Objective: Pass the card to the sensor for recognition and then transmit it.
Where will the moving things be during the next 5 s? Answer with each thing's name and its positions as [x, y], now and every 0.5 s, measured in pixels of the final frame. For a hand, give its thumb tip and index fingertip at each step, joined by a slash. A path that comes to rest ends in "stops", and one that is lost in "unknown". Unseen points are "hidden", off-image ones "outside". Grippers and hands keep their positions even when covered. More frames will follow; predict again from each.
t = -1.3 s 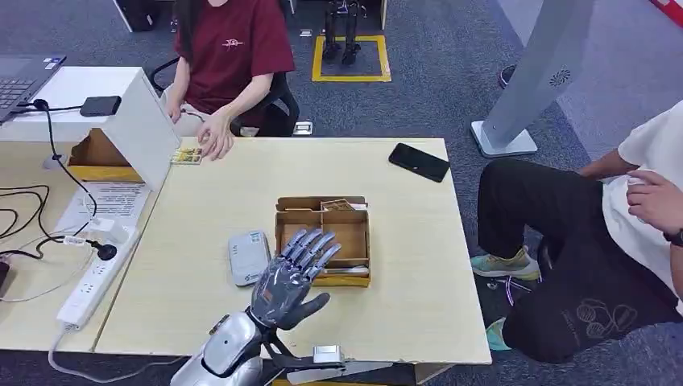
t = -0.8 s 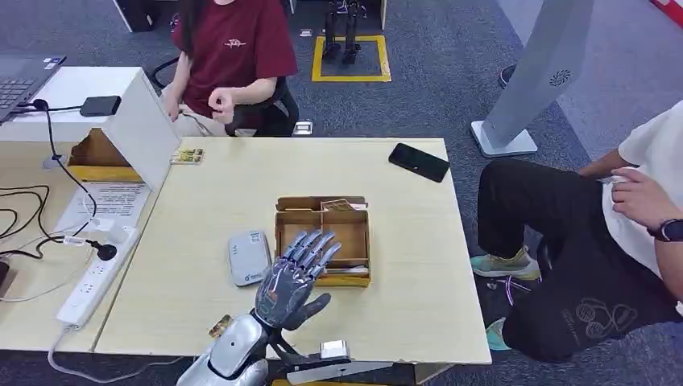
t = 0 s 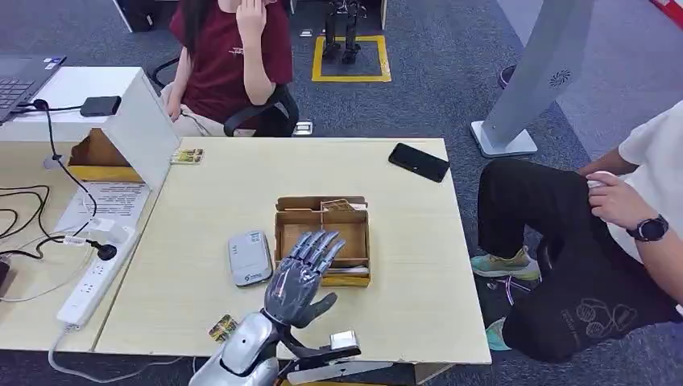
yellow patterned card: hidden hidden hidden hidden hidden hidden [336, 276] [334, 278] [321, 261] [305, 238] [291, 221]
divided cardboard box: [322, 241] [322, 241] [322, 241] [322, 241] [322, 241] [322, 242] [320, 250] [317, 256] [316, 260] stops
round white case: [603, 182] [605, 181] [608, 177] [604, 178] [602, 181] [602, 183] [603, 184] [630, 169] [658, 156] [649, 160] [616, 170]
robot hand: [335, 295]/[345, 241] [330, 289]/[336, 232] [333, 289]/[335, 235] [343, 293]/[345, 235] [343, 293]/[345, 236] [342, 292]/[345, 240] [335, 287]/[344, 264] [328, 286]/[337, 272] [314, 264]/[323, 247] [296, 237]/[306, 217] [283, 219]/[293, 201]
right hand of person in red: [241, 3]/[246, 0] [243, 4]/[252, 0] [243, 7]/[254, 2] [238, 10]/[249, 3] [240, 5]/[250, 0] [237, 5]/[244, 0] [236, 6]/[244, 0] [236, 7]/[244, 0] [237, 9]/[247, 1] [240, 22]/[247, 13] [246, 75]/[251, 77]
hand with wristwatch: [603, 176]/[587, 177] [605, 176]/[589, 177] [608, 172]/[592, 172] [604, 173]/[588, 174] [602, 176]/[586, 177] [602, 177]/[586, 179] [603, 179]/[587, 181] [630, 165]/[614, 165] [658, 152]/[641, 152] [651, 156]/[632, 155] [622, 167]/[600, 168]

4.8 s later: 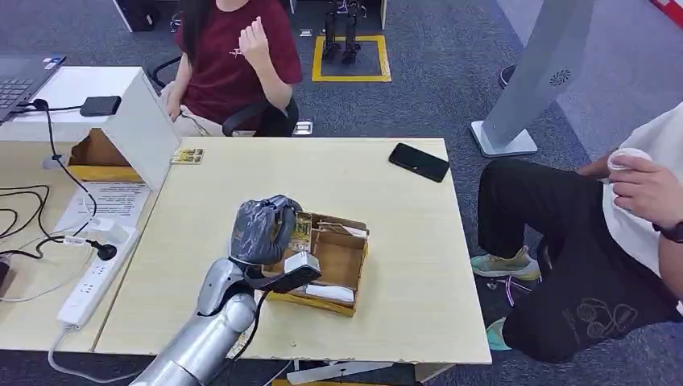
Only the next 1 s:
yellow patterned card: [299, 232] [280, 204] [243, 186]
round white case: [630, 162] [597, 181] [588, 192]
robot hand: [290, 230]/[301, 212] [271, 203]/[281, 183] [235, 187]/[242, 167]
left hand of person in red: [179, 113]/[174, 123] [175, 109]/[169, 117] [173, 102]/[163, 108]
right hand of person in red: [242, 38]/[243, 30] [251, 130]/[261, 148] [237, 168]/[250, 185]
hand with wristwatch: [634, 159]/[613, 160] [604, 179]/[582, 181] [596, 190]/[573, 193]

